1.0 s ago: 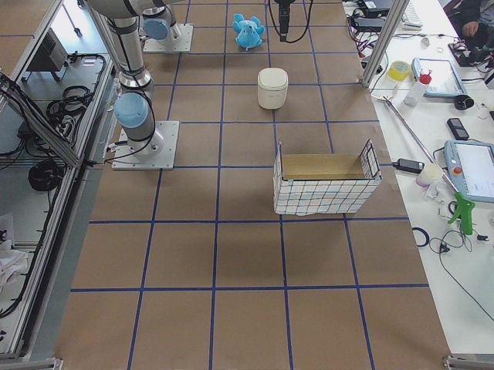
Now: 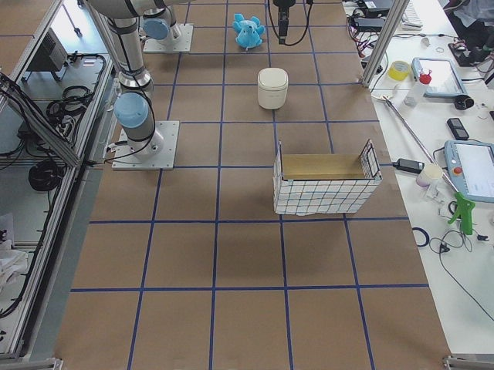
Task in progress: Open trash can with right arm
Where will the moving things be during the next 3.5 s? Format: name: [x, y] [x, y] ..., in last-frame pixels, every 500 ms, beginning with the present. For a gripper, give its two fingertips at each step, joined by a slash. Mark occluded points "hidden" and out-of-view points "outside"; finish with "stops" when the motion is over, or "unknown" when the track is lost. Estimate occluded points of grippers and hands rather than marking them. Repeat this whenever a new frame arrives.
cream trash can lid: [272, 76] [272, 76] [272, 76] [272, 76] [273, 74] [273, 69] [273, 64] [273, 64]
black gripper: [282, 44]/[282, 43] [281, 59]/[281, 58] [279, 71]/[279, 71] [277, 80]/[277, 79] [276, 77]/[276, 76] [279, 58]/[279, 58] [281, 40]/[281, 39] [280, 37]/[280, 36]

